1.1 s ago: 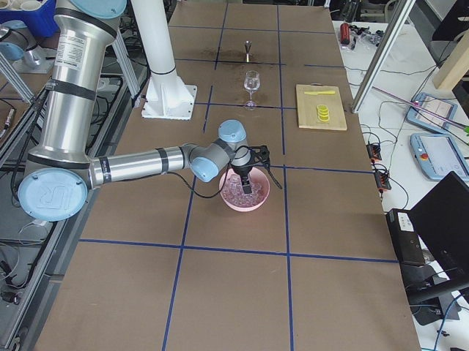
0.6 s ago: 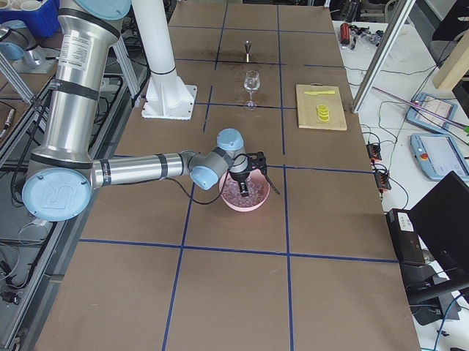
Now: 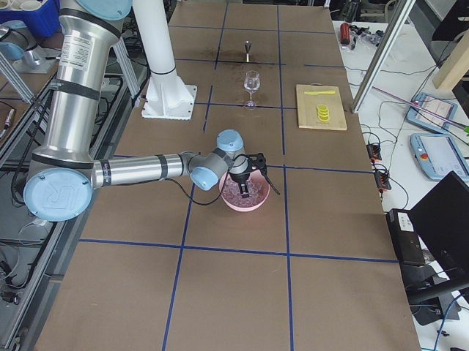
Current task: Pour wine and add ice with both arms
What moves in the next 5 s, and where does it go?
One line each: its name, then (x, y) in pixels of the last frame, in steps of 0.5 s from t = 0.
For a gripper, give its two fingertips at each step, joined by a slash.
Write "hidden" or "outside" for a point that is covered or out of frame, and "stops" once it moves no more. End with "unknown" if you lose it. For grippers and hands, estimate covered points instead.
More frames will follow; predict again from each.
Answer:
clear ice cube: (245, 197) (245, 189) (253, 164) (260, 136) (265, 107) (263, 89) (257, 78) (253, 74) stops
robot's right gripper: (245, 186)/(247, 197) (246, 186)/(247, 190) (253, 157)/(254, 161) (268, 124)/(269, 128) (270, 98)/(271, 101) (261, 85)/(261, 88) (255, 74)/(256, 77) (251, 71)/(251, 74) stops

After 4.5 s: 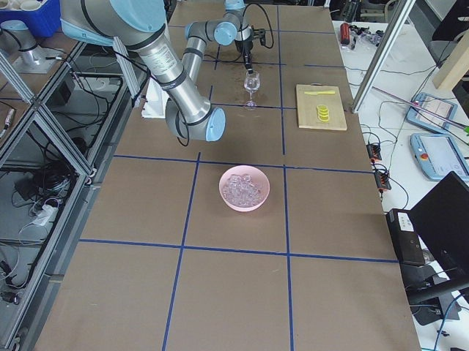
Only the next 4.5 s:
clear ice cube: (251, 73) (251, 75) (252, 76) (252, 81) (252, 86) stops
robot's right gripper: (251, 71)/(251, 74) (252, 72)/(252, 75) (252, 68)/(252, 76) (257, 71)/(259, 82) (265, 92)/(270, 103) (269, 133)/(279, 147) (256, 201)/(265, 221) (242, 236)/(244, 261) stops

